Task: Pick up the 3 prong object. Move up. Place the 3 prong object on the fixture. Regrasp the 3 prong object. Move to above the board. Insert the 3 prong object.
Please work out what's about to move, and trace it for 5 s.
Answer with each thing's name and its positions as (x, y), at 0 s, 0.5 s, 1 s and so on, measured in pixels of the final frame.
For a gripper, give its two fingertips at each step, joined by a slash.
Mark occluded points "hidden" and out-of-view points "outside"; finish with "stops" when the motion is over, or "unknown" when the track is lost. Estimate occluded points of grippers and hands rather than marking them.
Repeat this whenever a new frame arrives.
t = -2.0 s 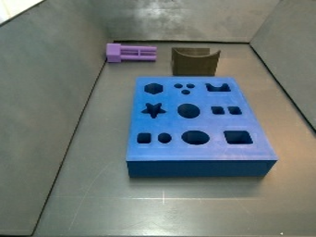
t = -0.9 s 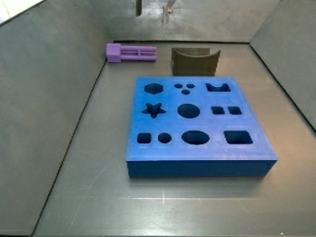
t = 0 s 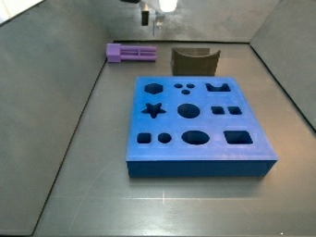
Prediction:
purple three-prong peg: (130, 53) (130, 53) (130, 53) (130, 53) (130, 53) (131, 52) (131, 52) (131, 44) (131, 31) (130, 13) (127, 0)
gripper: (158, 37)/(147, 27) (152, 47)/(146, 37) (146, 56)/(145, 45) (143, 64)/(143, 52) (139, 65)/(138, 54) (138, 61)/(138, 56) (139, 61)/(139, 56) (141, 57)/(140, 52) (140, 42)/(139, 38) (139, 24)/(139, 20) (138, 3)/(138, 0)

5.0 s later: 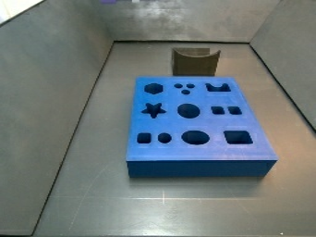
purple three-prong peg: (127, 0) (139, 0) (151, 0) (171, 2) (193, 0) (203, 0) (204, 0) (203, 19) (201, 39) (201, 46) (201, 47)
gripper: (138, 3)/(138, 0) (152, 1)/outside (170, 3)/(160, 0) (190, 4)/(175, 3) (205, 6)/(189, 8) (210, 6)/(195, 8) (209, 7)/(194, 8) (205, 34)/(191, 34) (203, 57)/(190, 57) (215, 48)/(185, 47) (220, 25)/(187, 24)

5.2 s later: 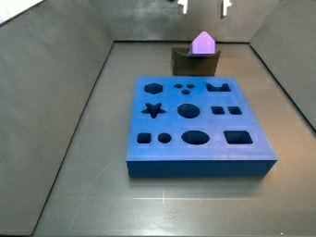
gripper: (223, 17)/(189, 16) outside outside outside outside outside outside outside (222, 20)/(188, 20) (217, 44)/(185, 45) (214, 56)/(184, 57)

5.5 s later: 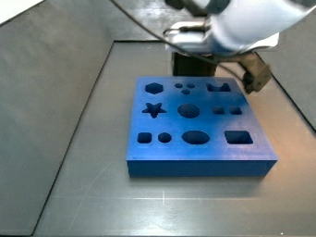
purple three-prong peg: hidden (219, 19) (229, 4) hidden hidden hidden hidden (153, 0) (164, 0) (179, 0) (184, 4)
gripper: (209, 53)/(195, 53) (222, 32)/(207, 31) (237, 5)/(221, 4) outside outside outside outside outside outside outside outside

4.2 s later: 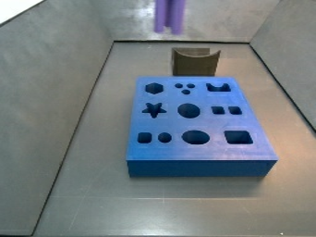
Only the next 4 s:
purple three-prong peg: (172, 0) (183, 0) (185, 11) (189, 35) (192, 43) (193, 46) (194, 47) (191, 55) (190, 60)
gripper: outside outside outside (200, 32)/(183, 27) (202, 36)/(188, 30) (199, 43)/(187, 35) (198, 45)/(187, 37) (196, 46)/(185, 39) (196, 64)/(184, 56)

